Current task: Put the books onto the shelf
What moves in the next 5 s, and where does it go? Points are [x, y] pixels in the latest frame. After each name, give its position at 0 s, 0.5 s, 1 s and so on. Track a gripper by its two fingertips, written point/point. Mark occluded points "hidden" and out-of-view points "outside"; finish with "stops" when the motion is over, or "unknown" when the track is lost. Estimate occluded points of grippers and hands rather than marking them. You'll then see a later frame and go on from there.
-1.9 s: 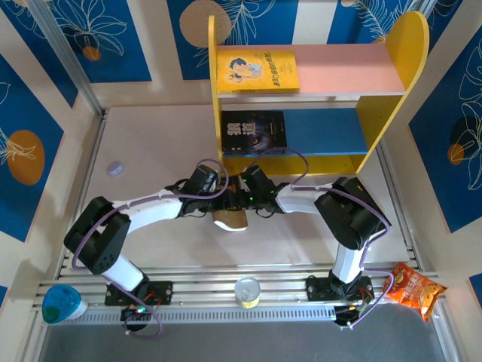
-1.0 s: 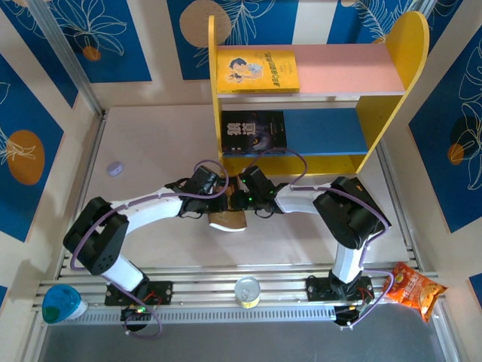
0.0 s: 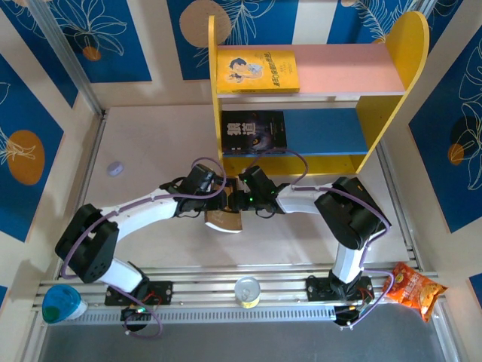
brown book with scroll cover: [223, 203] [225, 202] [227, 202] [227, 198] [222, 180] [223, 128] [236, 56] [248, 16] [253, 7] [253, 9] [254, 11]
robot's left gripper: [210, 202]/[223, 201] [211, 200]/[222, 200] [212, 200]/[219, 199] [216, 199]/[219, 199] [210, 185]/[212, 186] [200, 132]/[203, 133] [214, 52]/[217, 53] [233, 15]/[236, 16] [239, 12]/[242, 13] [243, 16]/[245, 17] [246, 22]/[248, 23]
robot's right gripper: [232, 203]/[242, 202] [234, 203]/[246, 203] [238, 204]/[250, 204] [244, 206]/[257, 206] [257, 188]/[270, 189] [262, 166]/[275, 167] [280, 108]/[290, 105] [279, 73]/[285, 72] [279, 55]/[280, 57] [277, 45]/[275, 47] [279, 43]/[277, 43]

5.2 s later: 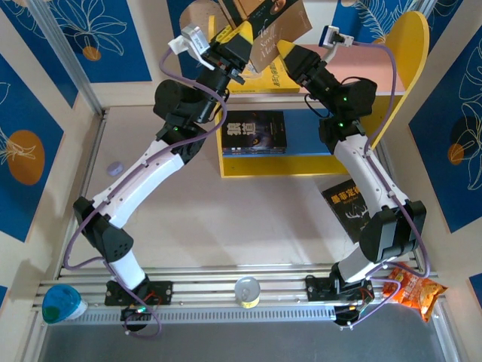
brown book with scroll cover: [255, 12] [255, 15] [265, 23] [266, 43] [255, 65] [248, 81] [244, 94] [241, 100] [242, 94] [238, 76] [248, 75]
robot's left gripper: [245, 23]/[247, 24] [239, 26]/[241, 27] [216, 50]/[229, 52] [180, 71]/[195, 73] [212, 97]/[220, 101] [201, 91]/[208, 95] [201, 88]/[207, 93] [206, 92]/[207, 93] [206, 88]/[207, 88] [202, 72]/[203, 73] [212, 72]/[213, 72]
robot's right gripper: [280, 42]/[278, 42] [279, 43]/[279, 43] [296, 51]/[296, 51] [300, 70]/[300, 69] [290, 92]/[291, 91] [286, 103]/[286, 102] [281, 113]/[281, 112] [277, 116]/[277, 115] [279, 107]/[280, 104] [285, 98]/[289, 94] [284, 89]/[287, 87]

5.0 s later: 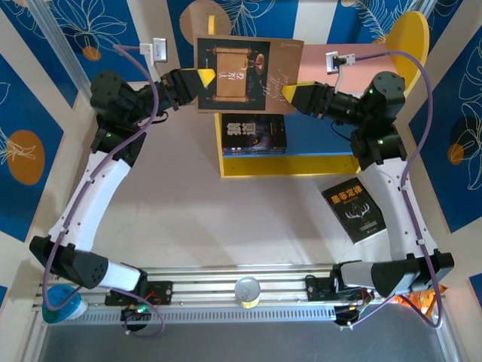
brown book with scroll cover: [248, 75] [255, 72] [269, 56] [269, 53] [263, 59] [260, 62] [259, 64] [260, 67] stops
robot's left gripper: [213, 72]/[213, 72] [219, 70]/[220, 70] [201, 73]/[206, 73] [184, 82]/[191, 82] [184, 85]/[191, 85] [181, 86]/[189, 86] [181, 88]/[190, 88] [183, 91]/[193, 92] stops
robot's right gripper: [284, 89]/[287, 87] [289, 84]/[289, 83] [304, 68]/[304, 68] [302, 64]/[303, 64] [293, 67]/[293, 67] [287, 69]/[288, 70] [284, 63]/[289, 65] [284, 65]/[296, 68] [291, 64]/[306, 67] [292, 73]/[305, 75] [289, 74]/[302, 75]

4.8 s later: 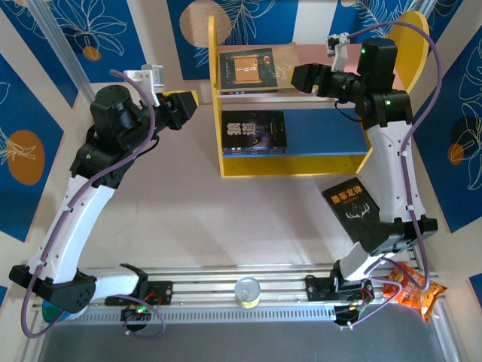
robot's left gripper: [186, 93]/[195, 93] [186, 93]/[195, 93] [186, 93]/[195, 93] [186, 93]/[195, 93] [186, 93]/[195, 93] [185, 93]/[195, 93] [184, 93]/[194, 93] [184, 93]/[194, 94] [183, 95]/[194, 95] [174, 124]/[186, 123] [177, 153]/[189, 152]
robot's right gripper: [289, 74]/[303, 75] [288, 74]/[301, 75] [288, 80]/[302, 81] [288, 79]/[302, 80] [287, 79]/[300, 80] [285, 77]/[299, 78] [284, 76]/[298, 78] [284, 75]/[298, 77] [286, 75]/[300, 76] [302, 108]/[319, 108] [302, 186]/[320, 192]

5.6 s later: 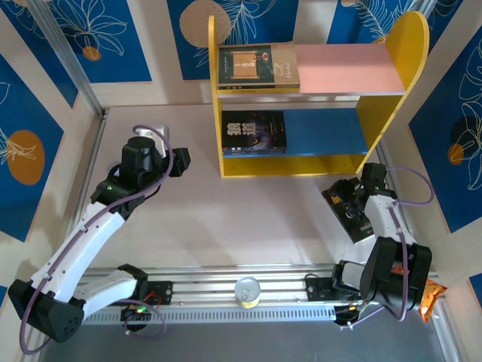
black book with antlers cover: [355, 210] [351, 206] [328, 203] [299, 207] [275, 210] [275, 210] [275, 210] [268, 209] [257, 207] stops
robot's left gripper: [174, 152]/[186, 151] [174, 152]/[186, 151] [174, 152]/[186, 152] [175, 154]/[187, 154] [183, 168]/[193, 166] [204, 184]/[213, 183] [214, 193]/[223, 192] [215, 193]/[224, 192] [216, 197]/[225, 197] [222, 201]/[231, 200] [224, 203]/[234, 203]
robot's right gripper: [333, 193]/[350, 208] [327, 194]/[342, 212] [302, 192]/[317, 207] [273, 198]/[290, 212] [243, 200]/[261, 213] [273, 192]/[293, 202] [288, 202]/[308, 212] [276, 211]/[295, 218] [263, 211]/[282, 215] [267, 208]/[286, 212] [265, 210]/[285, 212]

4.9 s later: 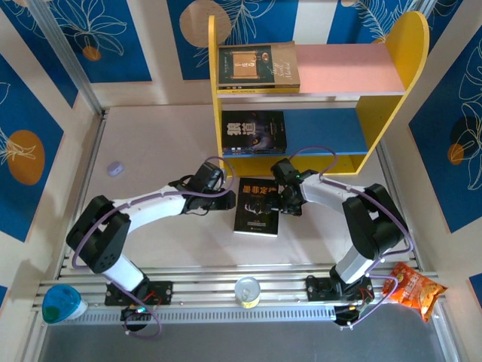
black book with antlers cover: [257, 207] [252, 205] [240, 205] [238, 205] [237, 205] [236, 205] [236, 205] [235, 206] [237, 204] stops
robot's left gripper: [224, 202]/[234, 202] [225, 204]/[234, 204] [224, 205]/[234, 204] [215, 204]/[226, 203] [214, 208]/[224, 207] [216, 207]/[227, 207] [218, 202]/[229, 201] [217, 207]/[227, 205] [220, 204]/[229, 201] [236, 197]/[244, 195] [228, 200]/[230, 200]
robot's right gripper: [266, 210]/[286, 212] [258, 209]/[274, 209] [253, 207]/[261, 207] [253, 206]/[257, 207] [252, 206]/[256, 207] [251, 207]/[254, 207] [250, 207]/[254, 207] [250, 207]/[254, 207] [253, 207]/[256, 207] [248, 207]/[252, 207] [246, 207]/[254, 208]

